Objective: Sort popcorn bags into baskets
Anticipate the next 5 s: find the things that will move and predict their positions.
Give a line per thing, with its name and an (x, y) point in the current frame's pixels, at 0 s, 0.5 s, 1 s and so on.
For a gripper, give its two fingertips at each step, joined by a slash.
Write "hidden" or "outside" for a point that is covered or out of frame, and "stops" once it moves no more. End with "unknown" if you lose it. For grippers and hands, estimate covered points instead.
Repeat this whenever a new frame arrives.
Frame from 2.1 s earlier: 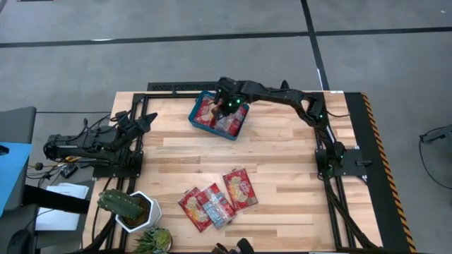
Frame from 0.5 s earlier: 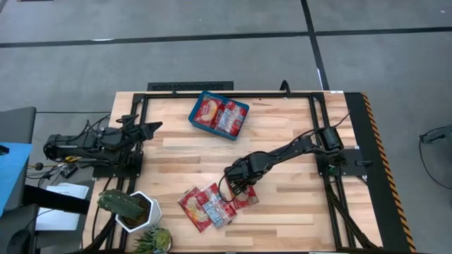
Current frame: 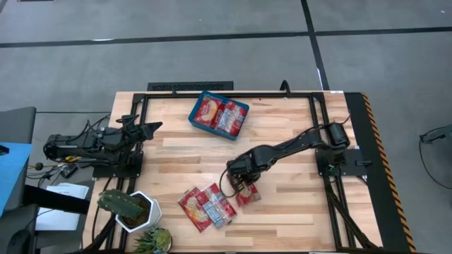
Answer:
red popcorn bag: (242, 187) (223, 138) (208, 104) (206, 107) stops
robot's left gripper: (158, 123)/(162, 122) (158, 123)/(162, 122) (157, 122)/(161, 122) (157, 122)/(161, 121) (157, 122)/(161, 121) (157, 122)/(161, 121) (157, 122)/(161, 121) (156, 121)/(160, 120) (155, 120)/(158, 117) stops
robot's right gripper: (246, 182)/(247, 181) (229, 138)/(229, 138) (212, 102)/(213, 102) (209, 106)/(211, 106) (211, 104)/(215, 105) (210, 98)/(216, 97) (212, 100)/(215, 99) (211, 95)/(213, 94) (214, 90)/(214, 89) (216, 101)/(216, 100) (219, 107)/(219, 106)

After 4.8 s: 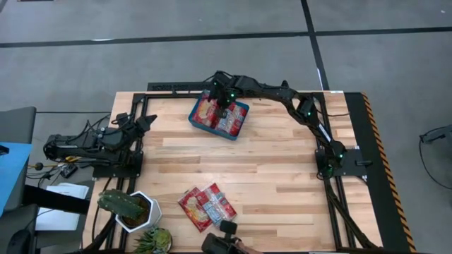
red and blue popcorn bag: (215, 205) (215, 205) (215, 205) (216, 205) (216, 206) (217, 208) (216, 206) (208, 168) (205, 125) (205, 113) (206, 112)
robot's left gripper: (153, 118)/(156, 115) (154, 119)/(157, 116) (157, 122)/(161, 120) (162, 131)/(166, 132) (164, 135)/(167, 137) stops
robot's right gripper: (217, 105)/(217, 104) (220, 107)/(221, 105) (229, 158)/(228, 151) (216, 187)/(221, 178) (219, 200)/(225, 192) (218, 205)/(224, 197) (220, 199)/(221, 198) (208, 170)/(208, 170) (209, 113)/(210, 113) (210, 109)/(211, 110) (209, 108)/(210, 109)

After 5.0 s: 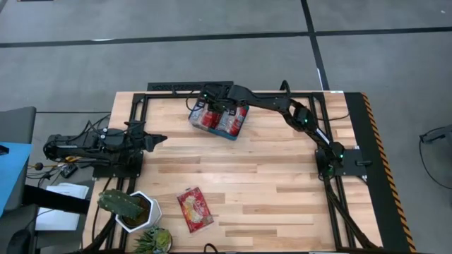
red popcorn bag: (195, 210) (195, 210) (195, 210) (195, 210) (195, 210) (194, 212) (196, 209) (199, 205) (202, 200) (202, 197) (202, 194)
robot's right gripper: (209, 108)/(210, 109) (211, 105)/(213, 105) (208, 105)/(213, 106) (209, 111)/(216, 110) (194, 182)/(200, 176) (197, 198)/(203, 192) (204, 192)/(205, 191) (207, 179)/(208, 177) (200, 194)/(208, 185) (207, 188)/(208, 188) (206, 175)/(207, 175)

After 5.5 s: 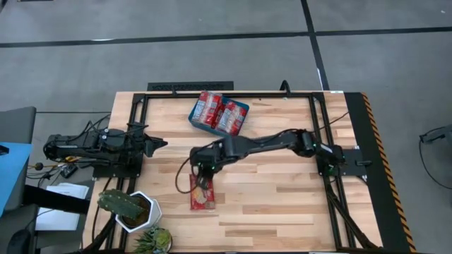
red popcorn bag: (202, 191) (203, 190) (206, 188) (209, 186) (209, 145) (222, 113) (227, 114) (230, 116) stops
robot's left gripper: (164, 140)/(167, 142) (163, 141)/(167, 144) (162, 141)/(167, 144) (162, 140)/(167, 143) (162, 140)/(167, 143) (162, 141)/(166, 144) (161, 141)/(166, 145) (161, 142)/(166, 146) (162, 136)/(164, 141) (143, 112)/(145, 117) (149, 124)/(147, 134)
robot's right gripper: (203, 173)/(206, 168) (203, 184)/(207, 172) (207, 181)/(210, 174) (208, 175)/(208, 175) (208, 138)/(208, 138) (225, 103)/(225, 103) (228, 107)/(228, 107) (233, 105)/(238, 102) (234, 94)/(239, 88) (265, 101)/(267, 92) (283, 116)/(285, 109)

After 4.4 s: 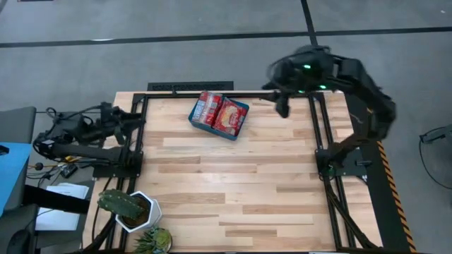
robot's left gripper: (145, 114)/(146, 120) (151, 124)/(149, 133) (157, 131)/(157, 140) (176, 143)/(176, 151) stops
robot's right gripper: (258, 98)/(260, 88) (282, 113)/(284, 106) (280, 127)/(281, 122) (276, 141)/(277, 135) (276, 142)/(277, 136) (275, 146)/(277, 140) stops

